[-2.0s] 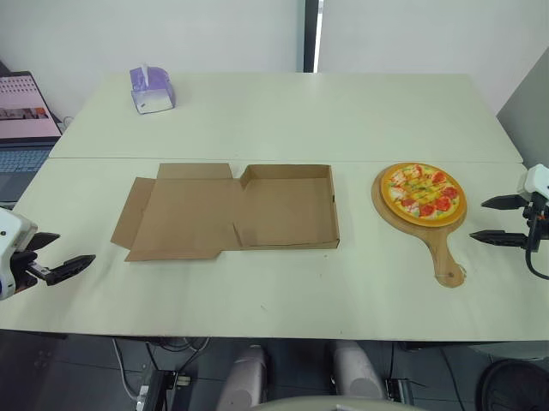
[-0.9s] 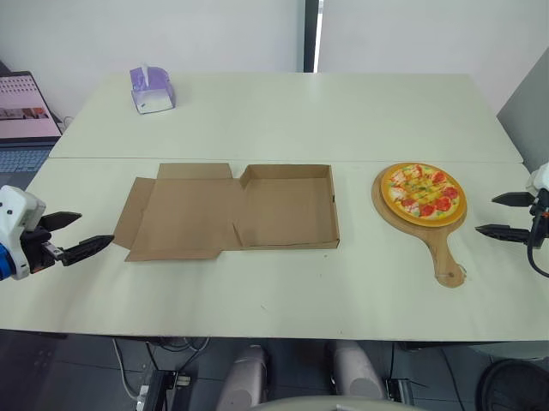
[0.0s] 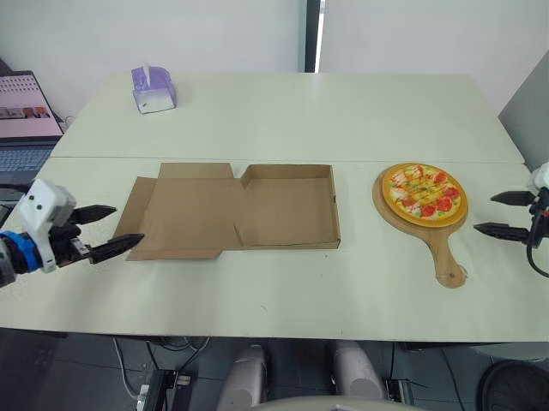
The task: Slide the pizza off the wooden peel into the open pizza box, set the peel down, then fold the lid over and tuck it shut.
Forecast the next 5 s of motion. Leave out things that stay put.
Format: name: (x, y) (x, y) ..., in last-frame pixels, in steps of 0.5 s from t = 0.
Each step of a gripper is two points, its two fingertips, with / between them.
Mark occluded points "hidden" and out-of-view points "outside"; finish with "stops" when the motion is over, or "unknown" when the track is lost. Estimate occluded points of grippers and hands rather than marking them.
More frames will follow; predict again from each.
round pizza: (423, 194) (423, 194) (423, 194) (421, 192) (411, 179) (387, 155) (329, 156) (303, 175) (296, 190) (289, 204) (285, 212)
wooden pizza peel: (423, 213) (423, 213) (423, 213) (421, 211) (413, 199) (393, 175) (343, 165) (341, 171) (377, 186) (413, 201) (434, 211)
left gripper: (117, 209)/(145, 235) (182, 202)/(200, 239) (247, 195)/(255, 243) (299, 190)/(299, 245) (285, 184)/(289, 236) (231, 167)/(244, 213) (194, 174)/(212, 219) (207, 178)/(223, 226) (245, 180)/(255, 232) (284, 183)/(288, 238) (303, 184)/(305, 240)
right gripper: (490, 199)/(473, 226) (469, 214)/(452, 234) (448, 230)/(432, 241) (431, 241)/(417, 246) (434, 230)/(423, 235) (424, 200)/(413, 209) (395, 172)/(386, 189) (389, 176)/(383, 193) (418, 201)/(410, 214) (447, 227)/(437, 236) (478, 237)/(456, 247)

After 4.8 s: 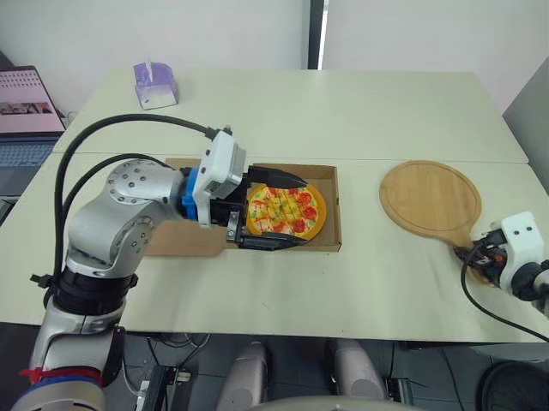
round pizza: (285, 212) (285, 212) (285, 212) (285, 212) (285, 212) (285, 212) (285, 212) (301, 211) (311, 211) (314, 217) (317, 220)
cardboard pizza box: (233, 211) (233, 211) (233, 211) (233, 211) (233, 211) (233, 211) (232, 209) (253, 187) (270, 173) (296, 173) (317, 170)
left gripper: (307, 184)/(307, 241) (298, 184)/(302, 237) (178, 190)/(213, 218) (147, 269)/(148, 279) (134, 241)/(135, 255) (144, 226)/(143, 249) (147, 245)/(146, 249) (172, 195)/(171, 200) (194, 162)/(193, 166) (229, 144)/(227, 148) (258, 127)/(257, 130)
right gripper: (465, 242)/(453, 249) (497, 229)/(461, 243) (395, 147)/(383, 187) (320, 163)/(325, 208) (325, 165)/(329, 210) (327, 168)/(330, 213) (327, 168)/(331, 213) (342, 162)/(344, 176) (366, 183)/(366, 186) (384, 223)/(384, 229) (395, 202)/(388, 214)

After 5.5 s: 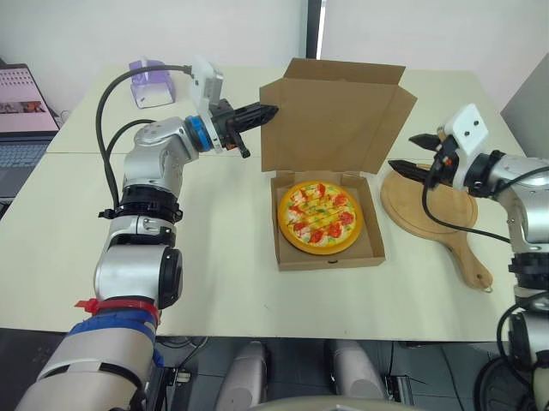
cardboard pizza box: (332, 161) (330, 160) (331, 162) (339, 160) (339, 168) (338, 178) (336, 192) (334, 204) (335, 206) (337, 210) (335, 214)
left gripper: (279, 108)/(277, 111) (277, 104)/(275, 108) (278, 110)/(277, 113) (290, 104)/(289, 107) (290, 114)/(289, 117) (285, 129)/(285, 132) (282, 147)/(282, 150) (282, 160)/(282, 164) (283, 162)/(284, 166) (287, 167)/(287, 170) (257, 182)/(267, 197)
right gripper: (408, 139)/(388, 162) (385, 123)/(380, 129) (388, 120)/(387, 122) (405, 121)/(405, 125) (405, 131)/(403, 134) (399, 142)/(397, 146) (393, 159)/(392, 162) (399, 184)/(386, 189) (413, 176)/(392, 181) (403, 132)/(403, 135) (381, 152)/(381, 155)

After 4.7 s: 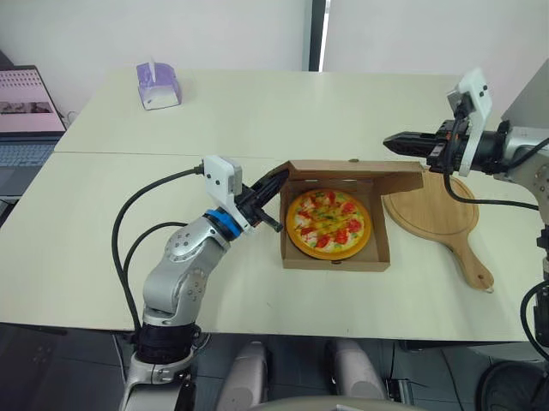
round pizza: (326, 223) (326, 223) (326, 223) (326, 223) (331, 223) (325, 221) (325, 221) (325, 220) (322, 214) (319, 209) (319, 209)
cardboard pizza box: (338, 212) (334, 215) (336, 220) (336, 219) (341, 211) (336, 180) (337, 180) (335, 161) (334, 158) (332, 160) (329, 185)
left gripper: (288, 170)/(289, 173) (237, 191)/(252, 213) (212, 172)/(226, 200) (258, 165)/(273, 203) (276, 169)/(278, 178) (277, 150)/(277, 152) (277, 151)/(277, 153) (274, 128)/(274, 132) (278, 129)/(278, 132) (282, 135)/(281, 138) (279, 159)/(279, 163)
right gripper: (383, 140)/(383, 144) (380, 159)/(380, 163) (371, 182)/(371, 186) (371, 153)/(371, 157) (428, 140)/(424, 144) (411, 181)/(387, 204) (417, 134)/(389, 146) (394, 129)/(393, 132) (394, 129)/(393, 132) (392, 134)/(391, 137) (386, 155)/(384, 159)

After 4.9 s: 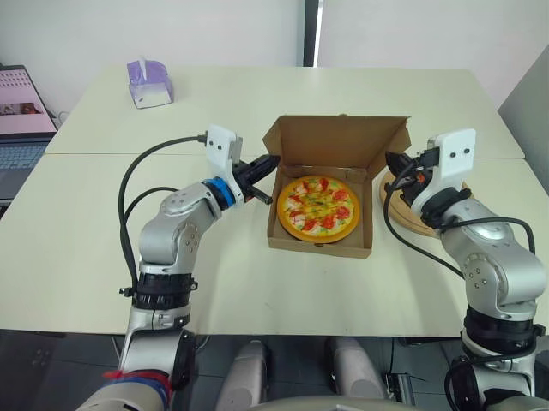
cardboard pizza box: (329, 182) (329, 200) (330, 203) (333, 206) (331, 209) (334, 213) (329, 212) stops
left gripper: (280, 156)/(280, 159) (275, 174)/(275, 177) (279, 177)/(279, 181) (281, 180)/(281, 183) (250, 188)/(259, 202) (249, 154)/(260, 174) (311, 193)/(311, 197) (320, 193)/(320, 196) (318, 195)/(318, 199) (318, 198)/(318, 201) (318, 204)/(318, 207)
right gripper: (387, 152)/(385, 155) (381, 170)/(379, 174) (415, 193)/(383, 199) (386, 160)/(377, 164) (372, 159)/(371, 162) (362, 193)/(362, 196) (374, 170)/(374, 173) (416, 170)/(399, 199) (393, 192)/(388, 222) (377, 198)/(367, 236) (373, 200)/(360, 240)

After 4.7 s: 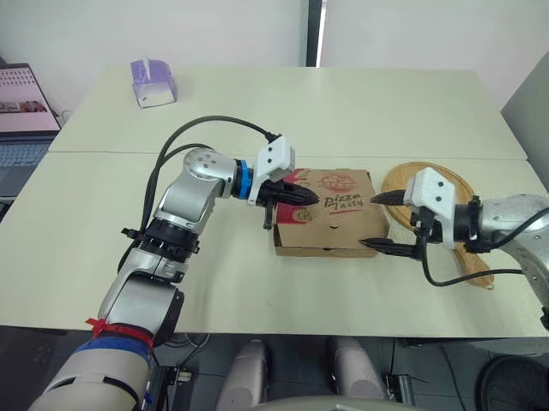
left gripper: (318, 199)/(318, 202) (318, 208)/(318, 211) (317, 217)/(317, 219) (317, 218)/(317, 221) (315, 218)/(315, 221) (302, 212)/(302, 215) (281, 212)/(281, 215) (276, 223)/(276, 225) (279, 207)/(279, 211) (273, 222)/(273, 225) (259, 222)/(259, 226)
right gripper: (371, 200)/(359, 241) (374, 199)/(361, 240) (378, 198)/(362, 238) (403, 187)/(386, 211) (381, 224)/(378, 231) (372, 223)/(372, 226) (351, 227)/(351, 230) (350, 227)/(350, 230) (349, 227)/(349, 230) (362, 214)/(361, 218) (380, 214)/(379, 217)

